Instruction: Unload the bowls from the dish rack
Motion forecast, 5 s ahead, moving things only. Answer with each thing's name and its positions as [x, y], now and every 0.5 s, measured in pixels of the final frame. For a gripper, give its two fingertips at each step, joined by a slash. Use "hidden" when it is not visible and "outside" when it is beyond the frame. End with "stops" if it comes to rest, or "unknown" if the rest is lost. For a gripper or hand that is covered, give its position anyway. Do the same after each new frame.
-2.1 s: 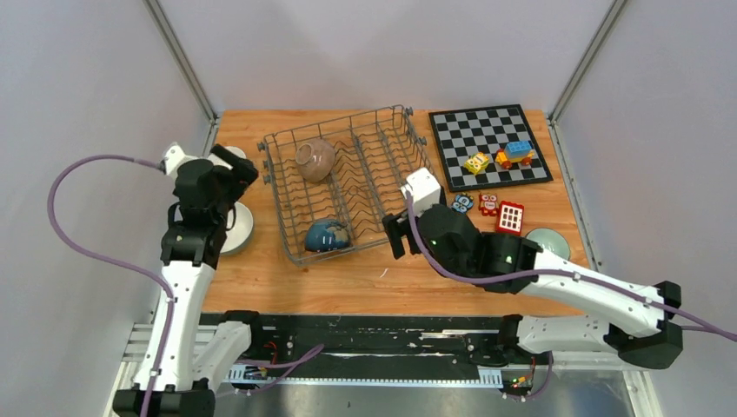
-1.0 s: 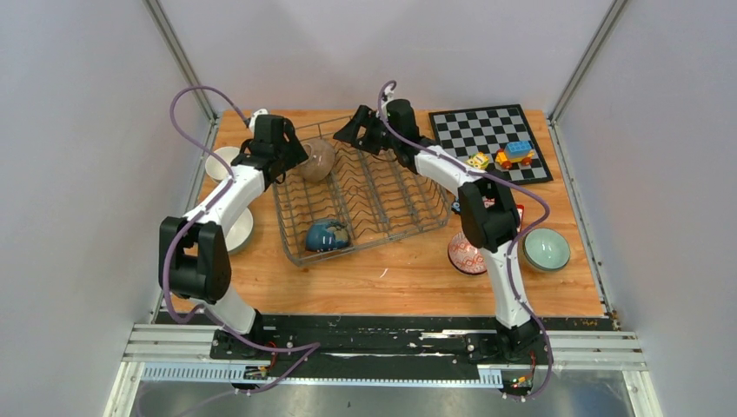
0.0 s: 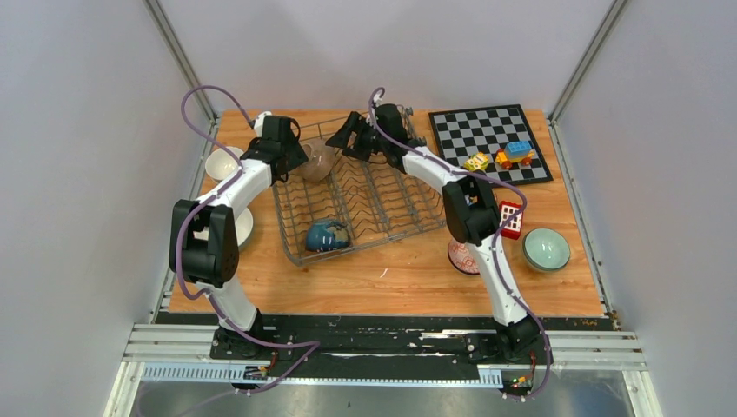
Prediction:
brown bowl with beige inside: [314, 159] [314, 159] [314, 159] [311, 157] [309, 156] [302, 154] stops
robot's left gripper: [281, 168]/[299, 157] [281, 171]/[299, 161] [281, 174]/[299, 164] [280, 175]/[298, 165] [280, 175]/[298, 165] [280, 175]/[298, 165] [280, 176]/[298, 166] [274, 177]/[295, 162] [274, 177]/[286, 160] [278, 177]/[286, 165] [280, 170]/[283, 167]
robot's right gripper: [327, 143]/[342, 152] [322, 149]/[336, 157] [322, 150]/[332, 157] [315, 149]/[323, 154] [315, 154]/[320, 160] [310, 148]/[312, 151] [308, 148]/[312, 153] [316, 150]/[322, 154] [333, 152]/[341, 154] [355, 173]/[363, 174] [373, 195]/[382, 194]

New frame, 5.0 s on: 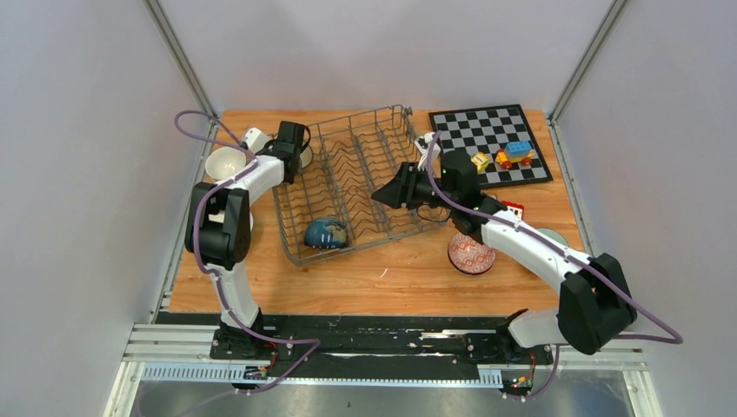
brown bowl with beige inside: [297, 153] [298, 157] [298, 146] [304, 147] [321, 184] [339, 222] [347, 241] [349, 239] [349, 235] stops
robot's left gripper: [280, 170]/[283, 166] [281, 171]/[281, 171] [281, 165]/[281, 165] [286, 152]/[286, 152] [308, 148]/[308, 148] [331, 203]/[331, 203] [329, 227]/[329, 227] [331, 225]/[331, 225] [327, 222]/[328, 222] [322, 220]/[322, 220] [318, 222]/[318, 222]
robot's right gripper: [373, 195]/[382, 193] [382, 203]/[392, 201] [387, 204]/[397, 202] [391, 206]/[407, 203] [408, 183]/[433, 176] [430, 207]/[455, 193] [396, 236]/[418, 225] [368, 231]/[391, 222] [366, 233]/[382, 225] [369, 232]/[387, 224] [368, 224]/[369, 224]

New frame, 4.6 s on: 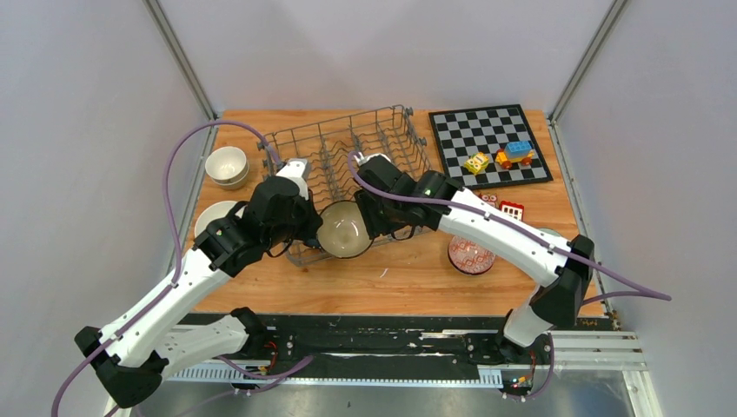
brown bowl with beige inside: [344, 229] [346, 233] [348, 237] [347, 224] [345, 219] [344, 219] [343, 222] [341, 227] [330, 219] [279, 204] [235, 206]
robot's left gripper: [321, 220]/[321, 220] [318, 223]/[318, 223] [309, 218]/[333, 218] [312, 226]/[335, 226] [313, 226]/[326, 225] [314, 220]/[324, 219] [319, 219]/[319, 219] [319, 226]/[319, 226] [309, 219]/[309, 219] [245, 198]/[245, 198] [212, 228]/[212, 228]
robot's right gripper: [369, 231]/[384, 225] [368, 223]/[368, 223] [373, 230]/[374, 230] [372, 220]/[373, 219] [369, 216]/[370, 216] [369, 217]/[370, 217] [367, 217]/[368, 217] [356, 224]/[370, 221] [351, 214]/[383, 204] [403, 238]/[431, 223] [397, 263]/[419, 249]

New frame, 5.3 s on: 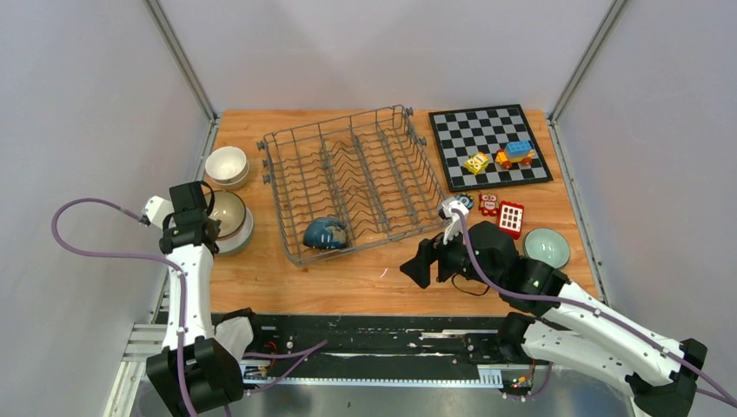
robot's left gripper: [206, 236]/[206, 236] [210, 238]/[210, 238] [214, 243]/[214, 243] [215, 245]/[217, 241] [212, 246]/[219, 231] [205, 247]/[215, 226] [207, 238]/[217, 223] [263, 195]/[286, 188] [279, 228]/[310, 219] [302, 250]/[322, 236] [304, 252]/[315, 231]
robot's right gripper: [401, 265]/[422, 250] [404, 263]/[426, 247] [405, 263]/[427, 248] [406, 263]/[427, 248] [406, 264]/[428, 248] [404, 263]/[426, 247] [402, 261]/[424, 245] [404, 236]/[431, 219] [378, 235]/[404, 222] [344, 227]/[366, 219] [322, 206]/[344, 201]

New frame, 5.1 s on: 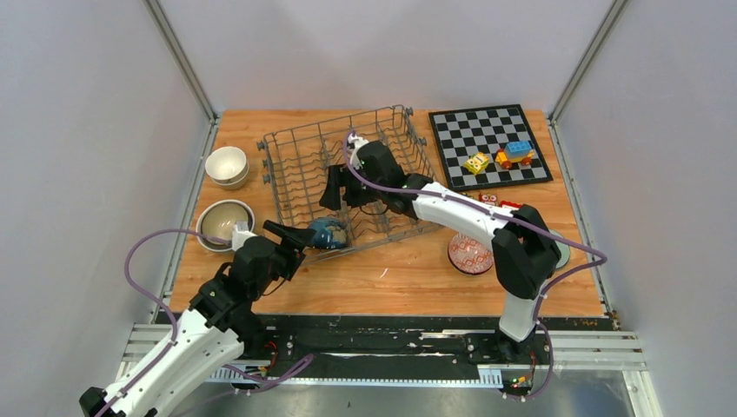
blue bowl with beige inside: [326, 234] [326, 234] [326, 234] [326, 234] [326, 231] [325, 229] [318, 224] [310, 207] stops
robot's left gripper: [304, 253]/[313, 230] [304, 255]/[312, 232] [310, 252]/[316, 230] [314, 248]/[319, 231] [320, 241]/[323, 229] [320, 238]/[323, 228] [321, 233]/[322, 230] [319, 236]/[319, 236] [312, 233]/[314, 230] [294, 198]/[323, 196] [312, 205]/[333, 215]
robot's right gripper: [320, 203]/[342, 198] [322, 204]/[343, 201] [323, 207]/[343, 206] [325, 210]/[343, 209] [327, 212]/[344, 212] [328, 212]/[343, 212] [329, 213]/[344, 213] [334, 222]/[348, 221] [335, 220]/[349, 219] [355, 216]/[371, 212] [383, 246]/[400, 240]

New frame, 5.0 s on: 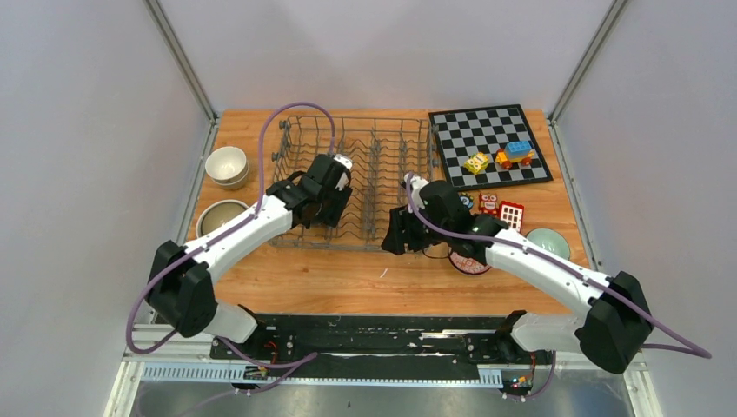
blue bowl with beige inside: [307, 204] [306, 203] [306, 203] [306, 204] [300, 187] [328, 184] [357, 224] [372, 262] [374, 276] stops
robot's left gripper: [311, 205]/[333, 215] [316, 204]/[330, 210] [324, 212]/[331, 215] [328, 213]/[329, 213] [319, 195]/[319, 195] [351, 200]/[351, 200] [368, 258]/[368, 259] [364, 287]/[364, 288] [359, 299]/[359, 299] stops
robot's right gripper: [383, 245]/[399, 239] [388, 251]/[405, 245] [389, 250]/[405, 244] [390, 249]/[405, 243] [391, 248]/[406, 242] [408, 209]/[426, 202] [427, 210]/[447, 200] [398, 233]/[416, 217] [388, 248]/[400, 233] [389, 256]/[396, 247] [389, 261]/[392, 257]

